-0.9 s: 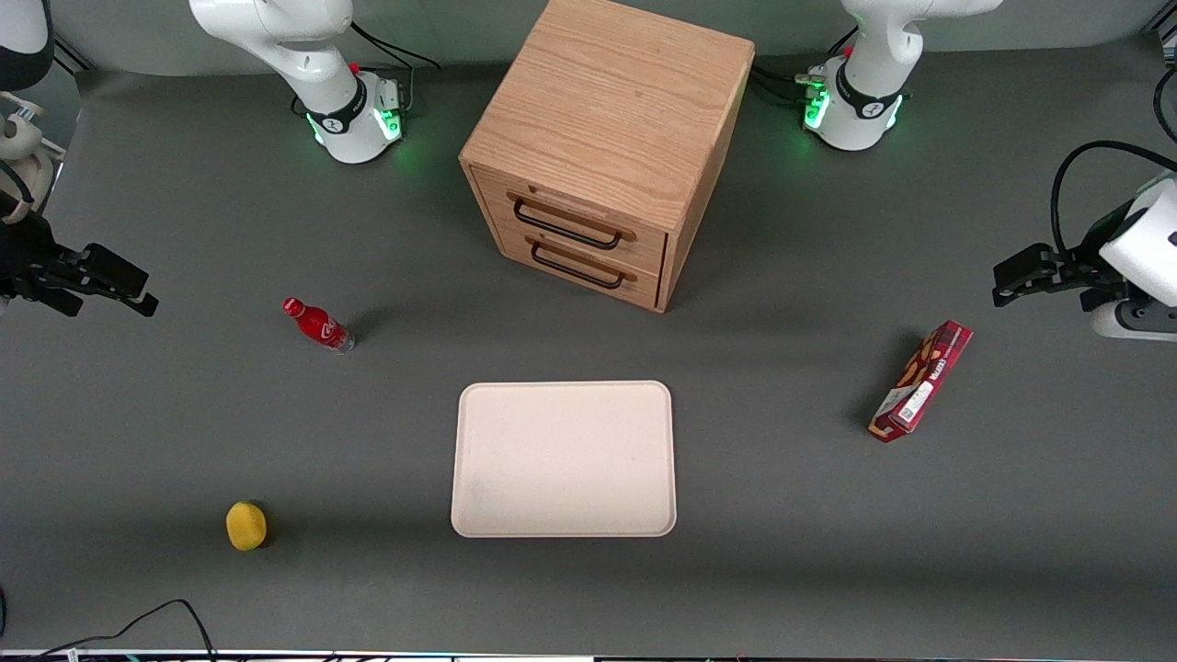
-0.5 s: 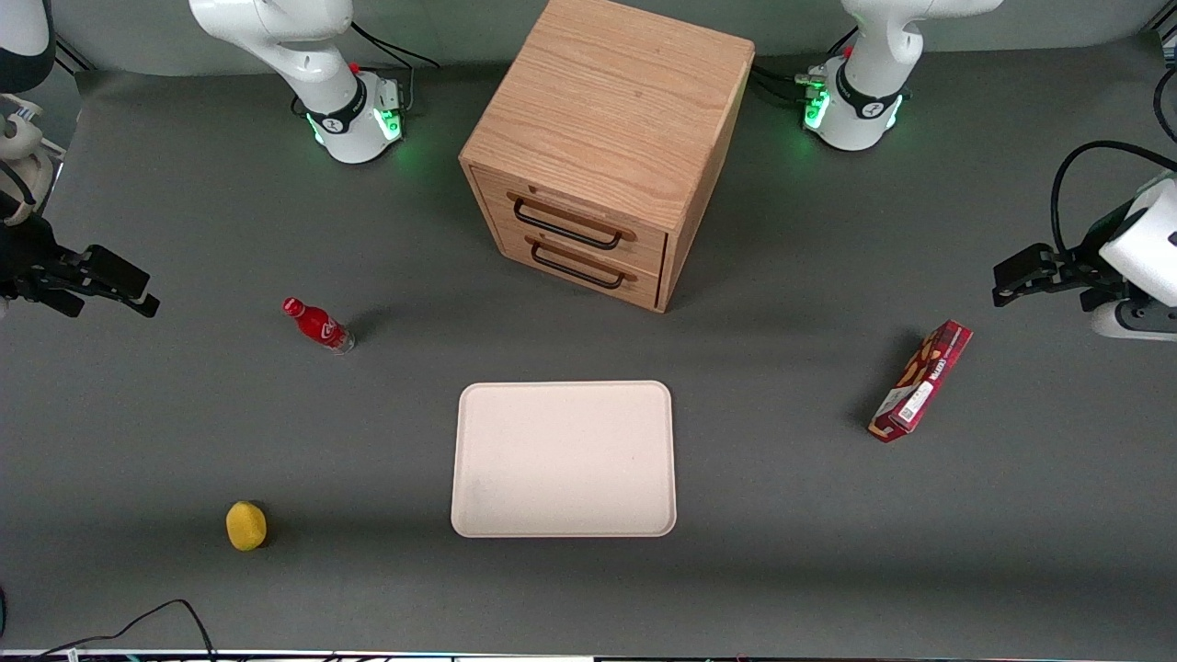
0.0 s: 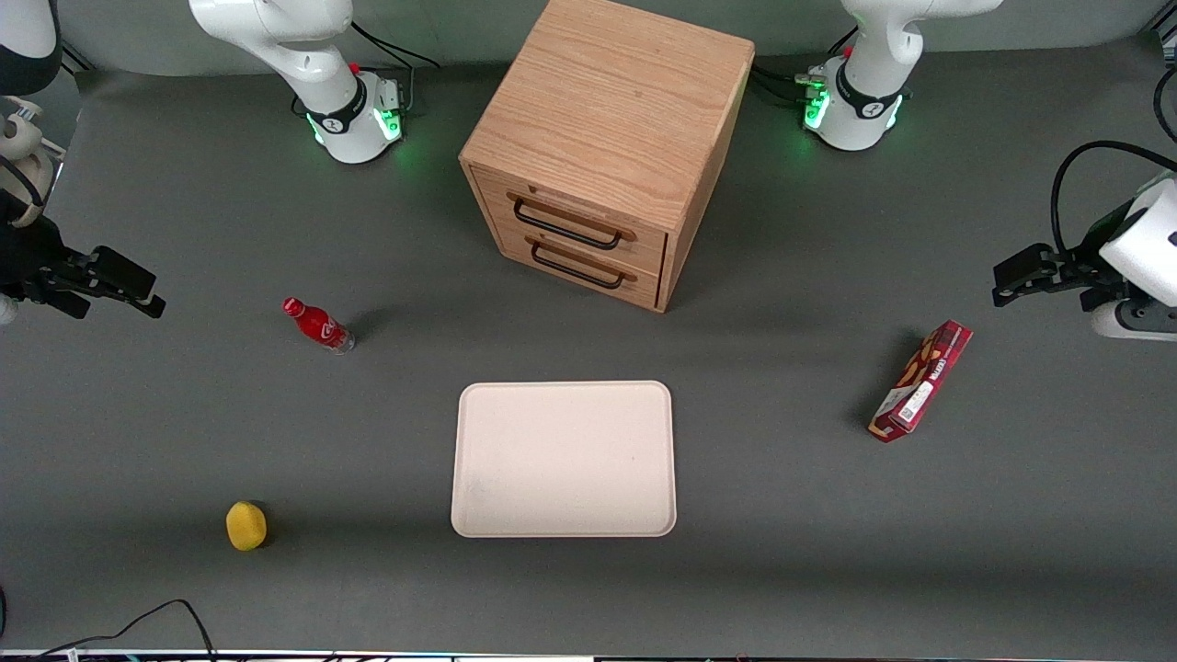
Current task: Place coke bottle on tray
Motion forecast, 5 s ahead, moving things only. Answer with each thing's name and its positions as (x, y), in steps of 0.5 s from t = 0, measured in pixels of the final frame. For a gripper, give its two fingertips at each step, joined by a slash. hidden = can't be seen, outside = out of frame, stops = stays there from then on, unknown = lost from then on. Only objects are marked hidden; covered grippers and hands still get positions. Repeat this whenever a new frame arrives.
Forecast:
gripper: (91, 313)/(160, 312) (92, 314)/(161, 313) (93, 314)/(162, 314) (117, 325)/(184, 324) (225, 355)/(285, 352) (279, 335)/(330, 332) (272, 323)/(314, 320) (271, 325)/(303, 322) (280, 323)/(310, 320) (287, 319)/(311, 317) (292, 318)/(308, 317)

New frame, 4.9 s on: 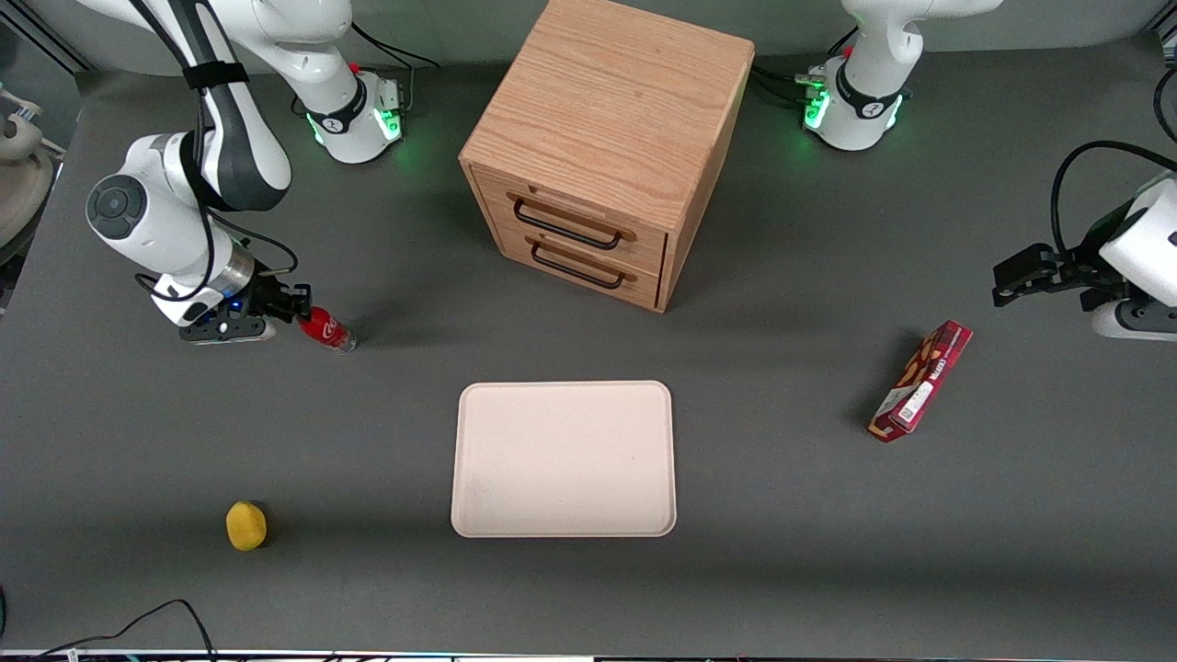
red coke bottle: (322, 327) (333, 335) (366, 372) (448, 422) (464, 467) (466, 476) stops
gripper: (292, 318)/(308, 317) (302, 324)/(318, 323) (321, 357)/(340, 355) (417, 412)/(436, 411) (431, 463)/(450, 463) (438, 467)/(457, 467) (438, 471)/(456, 471) (427, 473)/(467, 474) (408, 473)/(466, 474) (287, 427)/(354, 435) (174, 345)/(245, 354)

